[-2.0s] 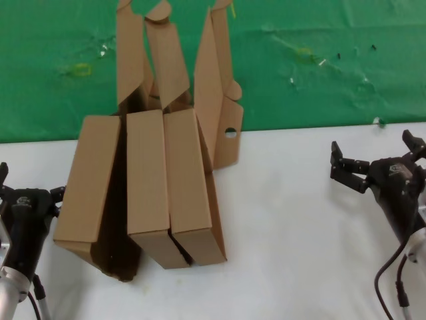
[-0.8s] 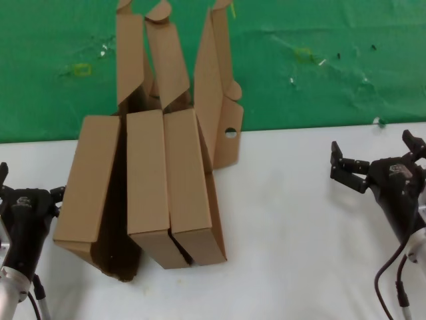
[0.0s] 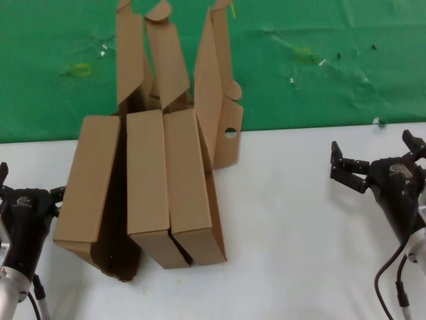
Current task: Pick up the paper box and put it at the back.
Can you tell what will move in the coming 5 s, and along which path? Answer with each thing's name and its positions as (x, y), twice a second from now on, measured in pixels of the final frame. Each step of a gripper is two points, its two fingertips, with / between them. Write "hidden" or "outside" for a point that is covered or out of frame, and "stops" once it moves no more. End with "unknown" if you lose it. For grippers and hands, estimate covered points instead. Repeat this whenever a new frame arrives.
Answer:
brown cardboard box with open lid: (203, 153) (203, 153) (203, 153) (203, 153) (203, 153) (203, 153) (203, 153) (205, 153) (213, 152) (230, 131) (263, 96)
left gripper: (4, 163)/(78, 165) (4, 163)/(78, 165) (4, 163)/(78, 165) (13, 159)/(75, 160) (21, 154)/(73, 155) (32, 153)/(63, 154) (44, 152)/(53, 152) stops
right gripper: (334, 142)/(406, 131) (334, 142)/(406, 131) (343, 137)/(418, 123) (321, 203)/(371, 155) (298, 270)/(324, 186) (260, 279)/(277, 205) (223, 288)/(230, 224) (202, 275)/(207, 236) (201, 261)/(206, 248) (230, 234)/(233, 226) (268, 190)/(270, 184)

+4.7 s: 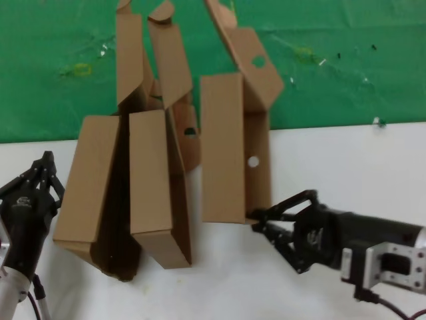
brown cardboard box with open lid: (238, 120) (279, 80) (308, 49) (292, 53) (276, 57) (271, 64) (270, 67) stops
left gripper: (46, 151)/(51, 151) (46, 151)/(51, 151) (46, 151)/(51, 151) (46, 151)/(51, 151) (46, 151)/(51, 151) (46, 151)/(51, 151) (45, 151)/(52, 151) (45, 151)/(53, 151) (44, 151)/(55, 151) (30, 155)/(64, 156) (15, 158)/(73, 160)
right gripper: (245, 221)/(247, 215) (283, 169)/(285, 163) (311, 127)/(313, 121) (296, 126)/(298, 120) (282, 125)/(282, 119) (278, 129)/(278, 122) (269, 116)/(278, 96) (258, 93)/(282, 50) (247, 71)/(286, 5) (243, 82)/(290, 23) (238, 93)/(294, 41)

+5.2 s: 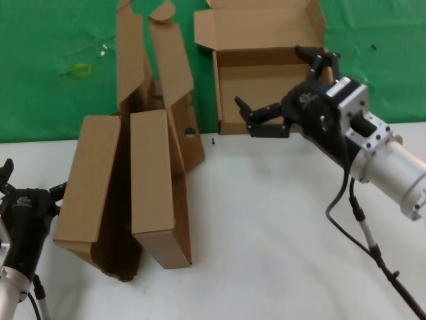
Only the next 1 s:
right gripper: (236, 98)/(296, 48) (277, 117)/(342, 84) (318, 137)/(388, 120)

